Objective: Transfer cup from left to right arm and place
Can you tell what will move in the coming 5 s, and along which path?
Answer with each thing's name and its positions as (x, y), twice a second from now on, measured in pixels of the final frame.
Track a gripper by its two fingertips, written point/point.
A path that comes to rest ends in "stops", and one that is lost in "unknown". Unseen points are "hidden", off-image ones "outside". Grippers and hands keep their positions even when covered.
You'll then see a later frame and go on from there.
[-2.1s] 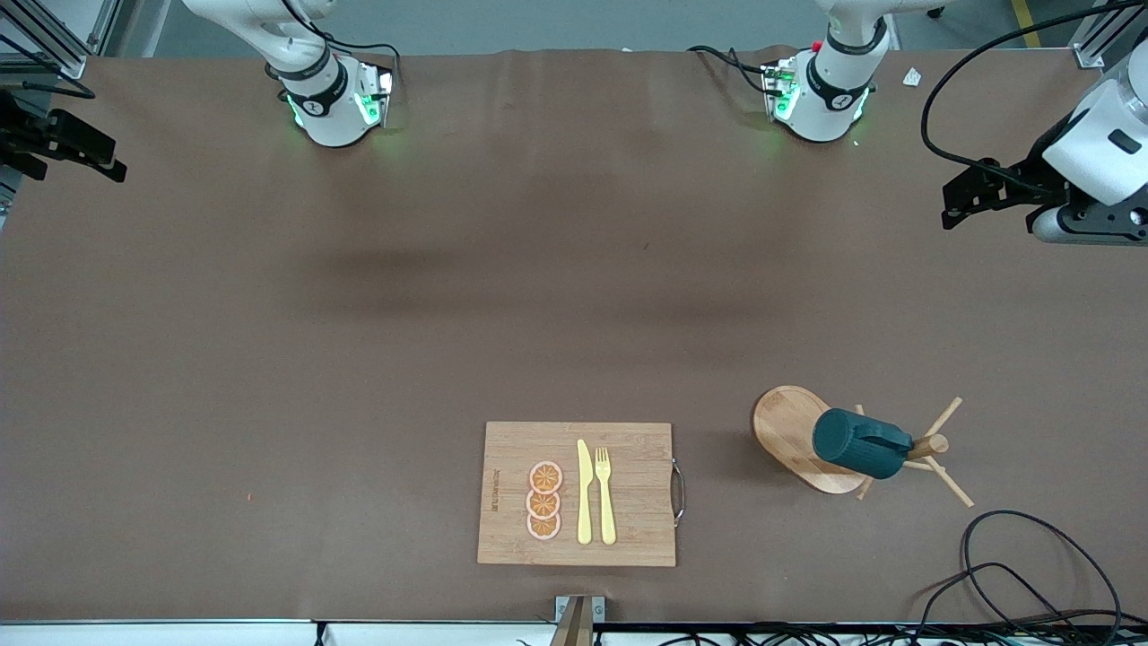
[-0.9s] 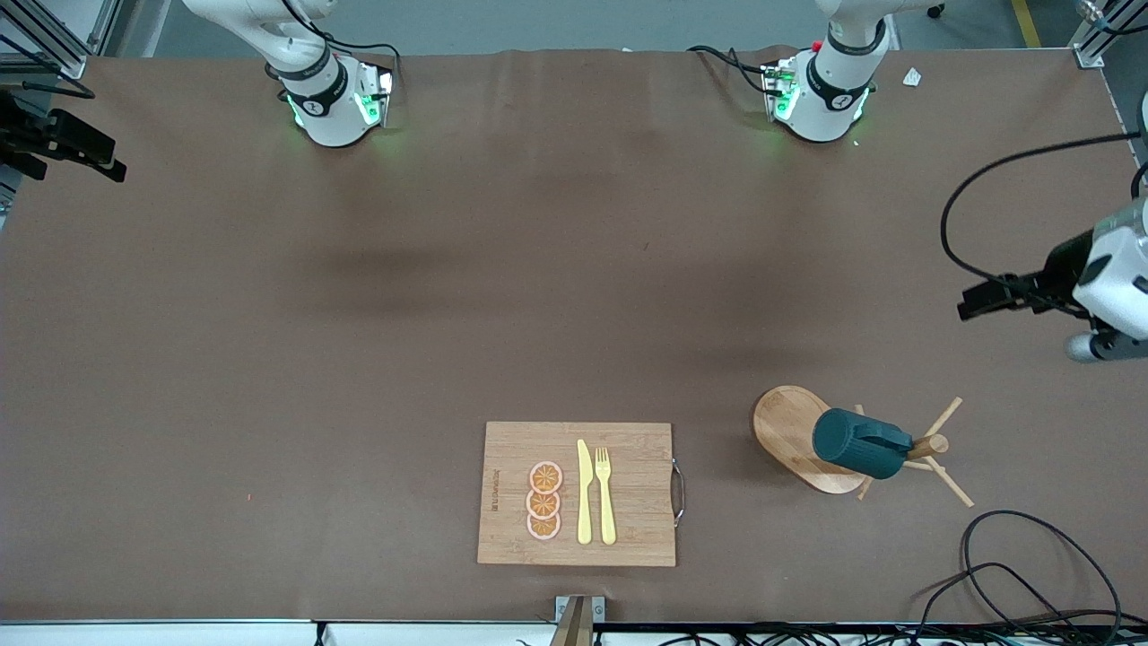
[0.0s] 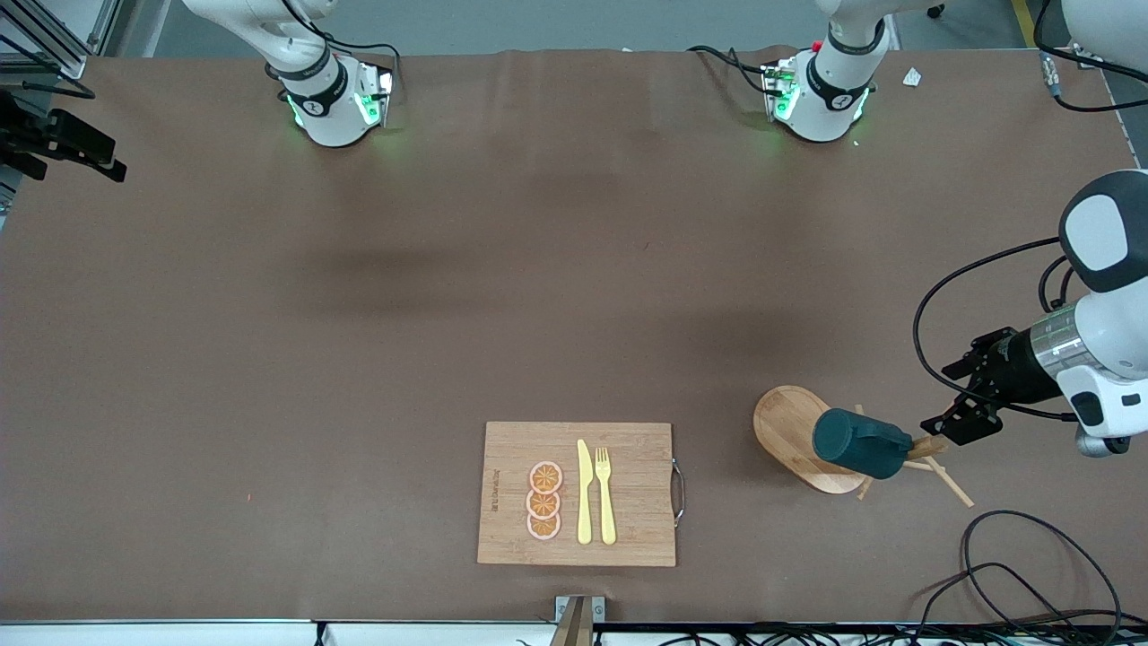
dark teal cup: (861, 443) (861, 443) (861, 443) (861, 443) (861, 443) (861, 443) (860, 442) (858, 436) (857, 436) (795, 417) (732, 397)
robot's left gripper: (929, 429)/(946, 378) (903, 446)/(905, 388) (886, 456)/(882, 397) (880, 457)/(875, 398) (873, 462)/(869, 403) (865, 465)/(861, 407) (861, 465)/(857, 407) (858, 464)/(855, 410) (857, 463)/(854, 413) (847, 464)/(845, 413) (801, 445)/(805, 395)

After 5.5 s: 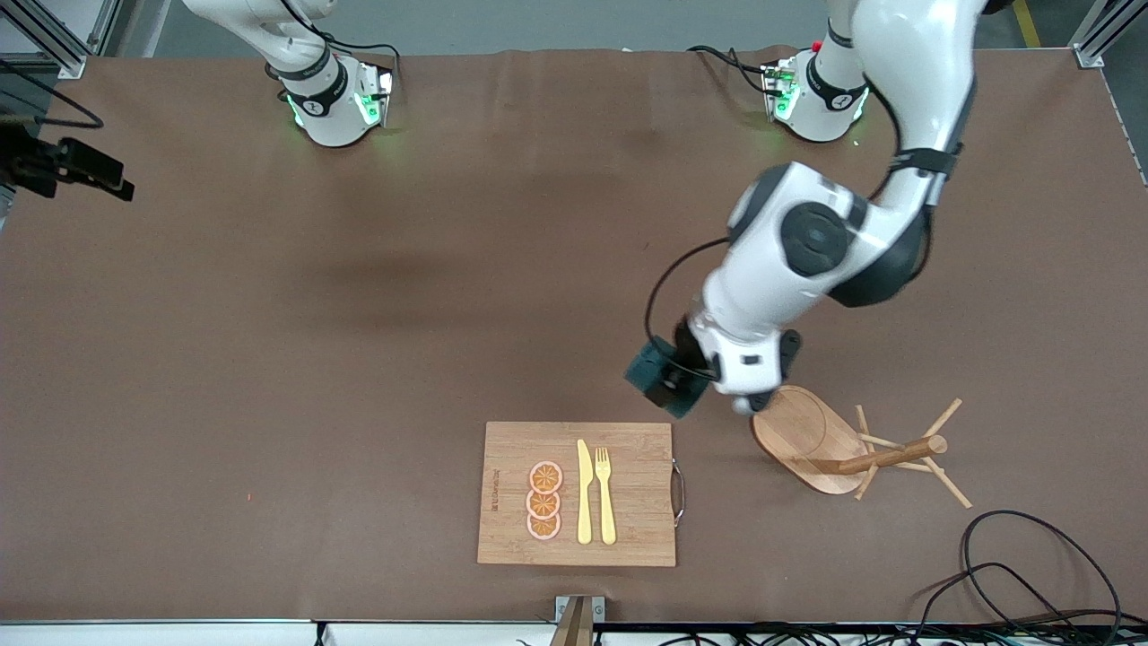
dark teal cup: (665, 377) (583, 385) (530, 362) (510, 352) (503, 340) stops
robot's left gripper: (654, 396)/(679, 357) (556, 390)/(598, 371) (503, 351)/(549, 353) (493, 349)/(535, 354) (485, 340)/(526, 345) (488, 340)/(529, 345) (479, 309)/(524, 313) (489, 271)/(531, 262) (518, 235)/(553, 210) (595, 258)/(625, 222) (666, 294)/(701, 250)
robot's right gripper: (57, 191)/(129, 193) (88, 246)/(153, 251) (89, 253)/(153, 259) (98, 258)/(160, 267) (148, 271)/(207, 285) (208, 277)/(262, 295) (258, 286)/(309, 306) (330, 299)/(382, 311) (373, 313)/(425, 321) (419, 322)/(469, 326) (441, 337)/(490, 340)

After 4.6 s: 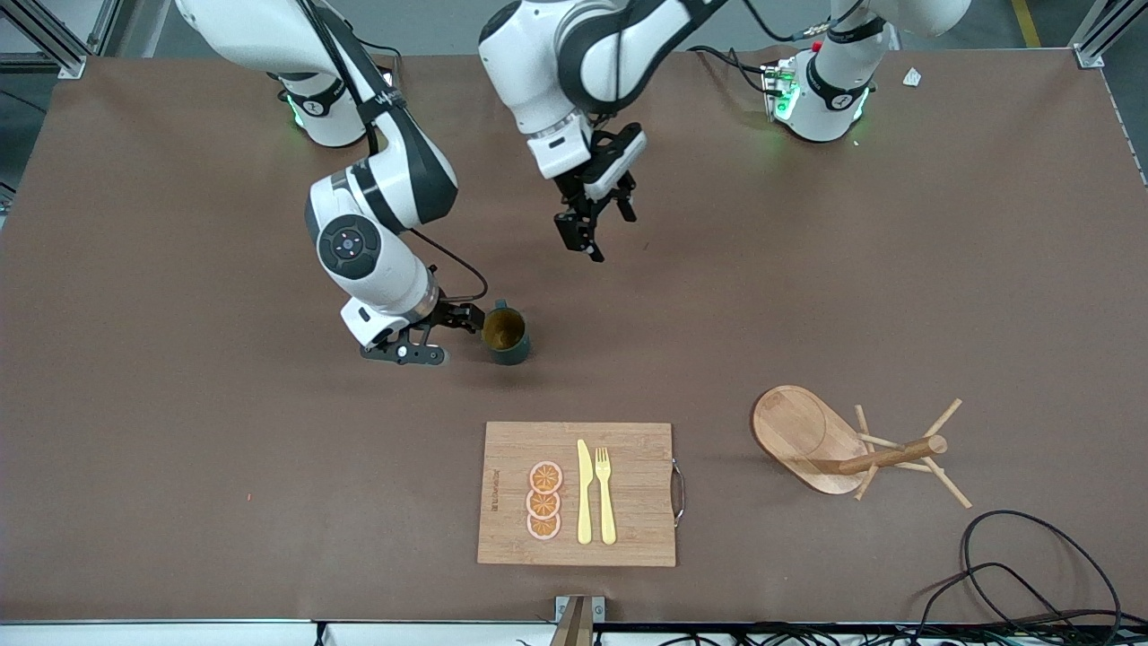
dark teal cup: (506, 336) (506, 336) (506, 336) (506, 336) (489, 336) (413, 341) (307, 350) (255, 353) stops
robot's left gripper: (602, 260)/(632, 222) (675, 300)/(710, 256) (751, 335)/(799, 292) (862, 343)/(924, 311) (975, 280)/(1051, 261) (1008, 223)/(1086, 212) (1001, 222)/(1078, 211) (1003, 221)/(1080, 211) (1003, 222)/(1080, 211) (1003, 222)/(1080, 211) (990, 217)/(1067, 208)
robot's right gripper: (422, 324)/(472, 328) (445, 337)/(494, 339) (463, 332)/(509, 333) (480, 333)/(496, 333) (478, 334)/(480, 334) (393, 353)/(394, 352) (281, 366)/(282, 365) (230, 371)/(231, 369) (235, 371)/(236, 368) (225, 375)/(236, 351) (196, 372)/(220, 322)

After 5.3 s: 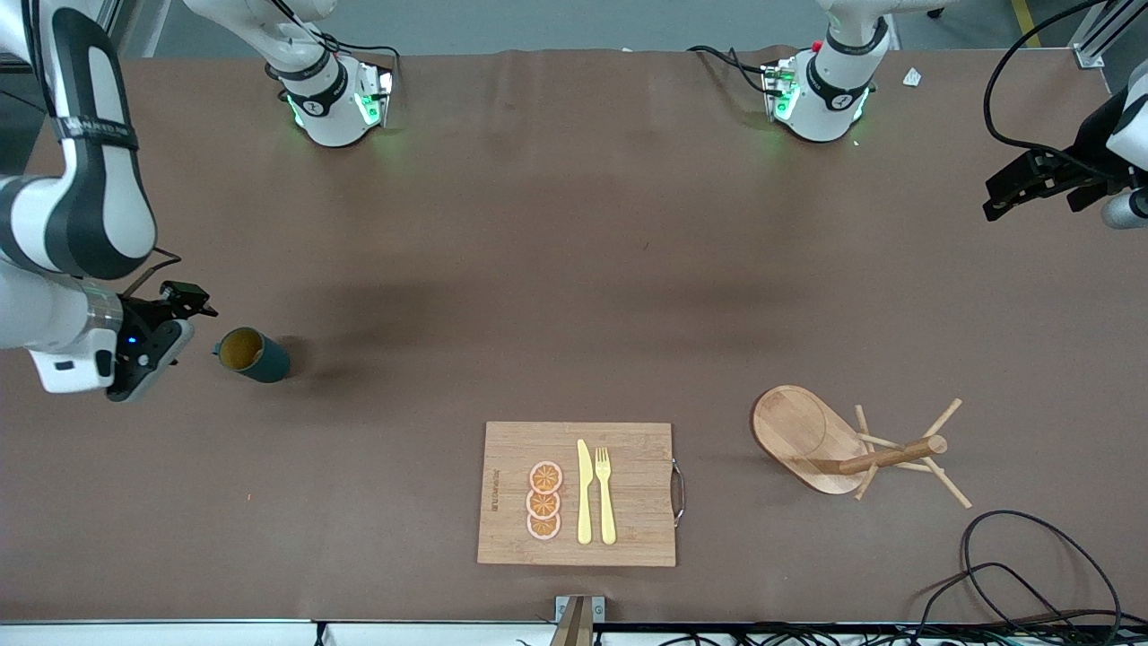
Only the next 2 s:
robot's right gripper: (173, 358)/(210, 313) (121, 300)/(180, 279) (64, 222)/(133, 222) (24, 207)/(99, 210) (48, 197)/(119, 203)

